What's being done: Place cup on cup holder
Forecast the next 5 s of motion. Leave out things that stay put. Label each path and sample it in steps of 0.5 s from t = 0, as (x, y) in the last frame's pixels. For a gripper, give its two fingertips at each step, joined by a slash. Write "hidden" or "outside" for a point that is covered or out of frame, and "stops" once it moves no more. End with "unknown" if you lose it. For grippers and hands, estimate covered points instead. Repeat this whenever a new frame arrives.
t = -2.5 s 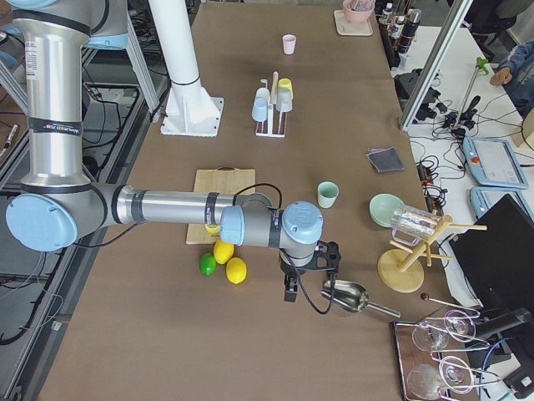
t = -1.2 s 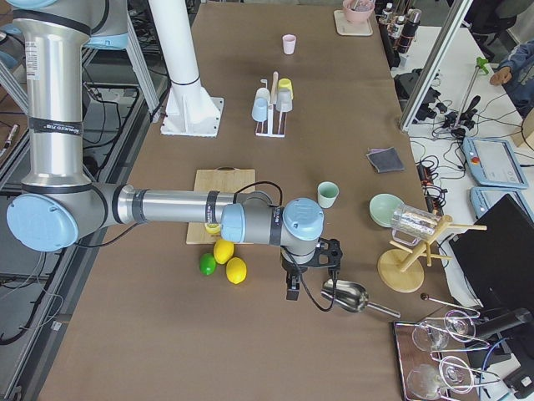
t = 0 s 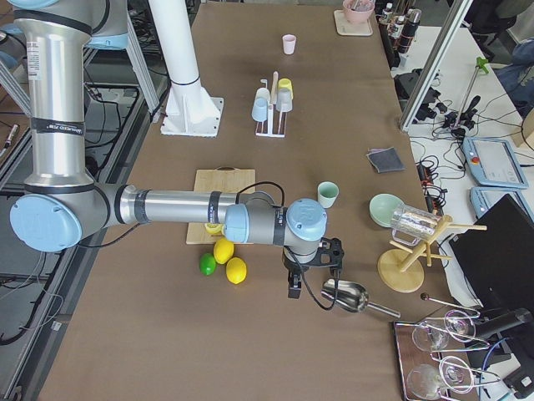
robot's left gripper: outside outside outside outside outside outside/(301, 1) outside/(310, 7) (312, 7)/(306, 17) (310, 19)/(306, 28) (310, 29)/(307, 37) (308, 36)/(304, 44)
robot's right gripper: (294, 261)/(293, 291) (305, 236)/(309, 260) (312, 200)/(320, 219) (318, 177)/(328, 193) (329, 169)/(343, 183) (326, 171)/(344, 182) (317, 178)/(337, 185) (310, 183)/(331, 188) (310, 188)/(332, 191) (315, 192)/(337, 194) (316, 198)/(338, 201)

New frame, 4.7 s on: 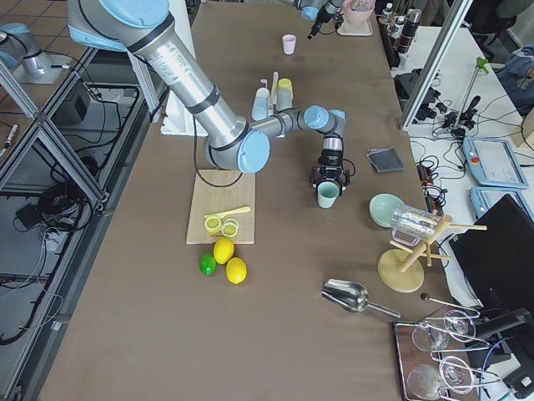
mint green cup: (328, 195) (328, 195) (327, 195) (328, 196) (330, 198) (332, 196) (335, 187) (338, 178) (341, 173) (341, 169) (338, 167)
robot's left gripper: (310, 31)/(307, 40) (306, 37)/(303, 46) (301, 41)/(297, 50) (297, 44)/(294, 52) (296, 45)/(293, 53) (293, 44)/(291, 52) (291, 45)/(288, 53) (290, 45)/(287, 53) stops
robot's right gripper: (316, 195)/(338, 197) (316, 199)/(338, 202) (315, 202)/(337, 205) (315, 204)/(337, 206) (316, 206)/(337, 209) (319, 208)/(335, 209) (321, 200)/(338, 202) (325, 188)/(342, 190) (330, 179)/(347, 182) (331, 174)/(348, 176) (333, 173)/(351, 174)

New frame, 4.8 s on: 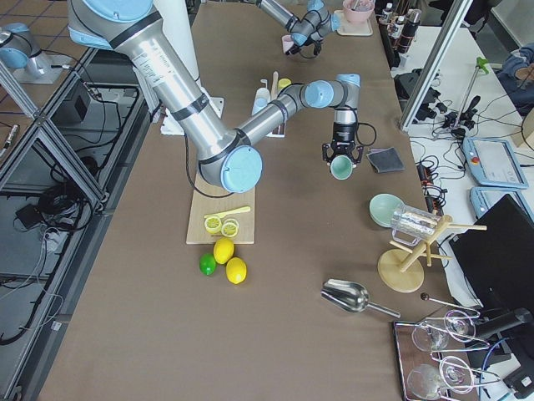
mint green cup: (341, 166) (332, 167) (322, 168) (315, 163) (309, 152) (304, 132) (303, 98) (305, 75) (308, 78) (310, 84) (305, 87)
pink cup: (288, 44) (291, 36) (294, 28) (296, 22) (297, 18) (304, 16) (321, 18) (327, 25) (323, 27) (314, 30) (297, 41)
robot's left gripper: (287, 46)/(285, 54) (286, 45)/(284, 51) (291, 37)/(289, 43) (296, 25)/(293, 31) (295, 20)/(291, 25) (308, 19)/(302, 24) (323, 20)/(317, 27) (333, 27)/(328, 34) (336, 25)/(330, 31) (325, 31)/(317, 34) (308, 40)/(299, 41)
robot's right gripper: (331, 173)/(349, 174) (324, 176)/(342, 179) (312, 177)/(329, 182) (308, 167)/(324, 173) (304, 155)/(320, 161) (297, 123)/(313, 130) (300, 89)/(315, 98) (305, 64)/(318, 75) (307, 60)/(318, 72) (313, 76)/(322, 88) (305, 85)/(312, 97)

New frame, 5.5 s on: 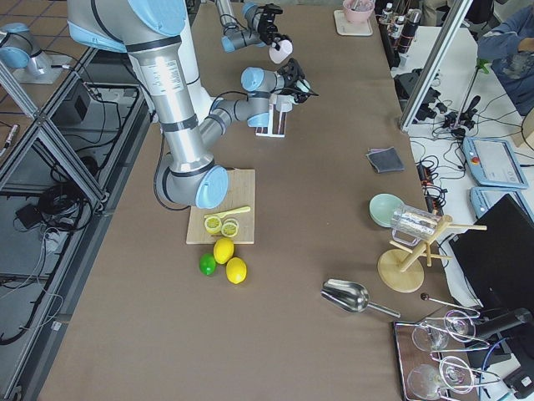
mint green cup: (300, 90) (295, 90) (291, 89) (290, 89) (291, 90) (291, 91) (289, 92) (287, 93) (285, 101) (283, 109) (283, 109)
pink cup: (280, 51) (270, 54) (259, 58) (255, 61) (258, 64) (260, 66) (262, 67) (263, 68) (265, 69) (267, 69) hidden
robot's left gripper: (284, 54)/(273, 55) (264, 60)/(251, 60) (261, 58)/(248, 59) (262, 62)/(249, 63) (264, 67)/(251, 68) (268, 66)/(256, 67) (270, 69)/(258, 71) (271, 68)/(260, 71) (273, 67)/(261, 69) stops
robot's right gripper: (301, 82)/(308, 94) (294, 76)/(301, 88) (283, 74)/(294, 83) (295, 81)/(305, 90) (295, 80)/(306, 89) (293, 84)/(303, 92) (291, 86)/(302, 94) (289, 86)/(299, 95) stops

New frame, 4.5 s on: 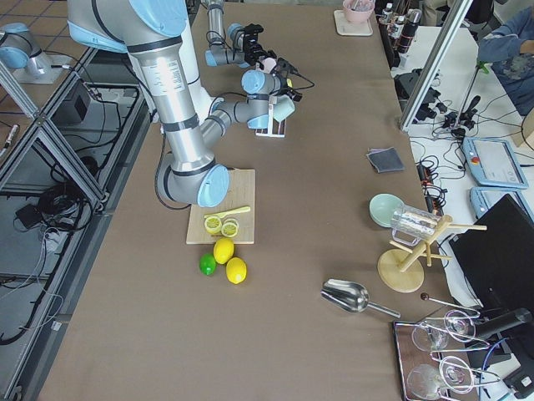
pink cup: (267, 69) hidden hidden hidden (264, 84) stops
robot's left gripper: (275, 67)/(264, 70) (276, 69)/(265, 72) (277, 70)/(265, 73) (277, 72)/(266, 75) (279, 69)/(264, 74) (284, 54)/(269, 59) (317, 37)/(305, 46) (334, 24)/(325, 35) (330, 23)/(325, 35) (323, 8)/(319, 19) outside/(308, 5)
robot's right gripper: (286, 84)/(300, 95) (286, 83)/(300, 94) (287, 80)/(301, 92) (291, 83)/(304, 98) (304, 135)/(310, 154) (306, 158)/(306, 180) (303, 187)/(299, 211) (292, 240)/(290, 268) (281, 275)/(277, 305) (280, 280)/(276, 311) (278, 285)/(274, 316)

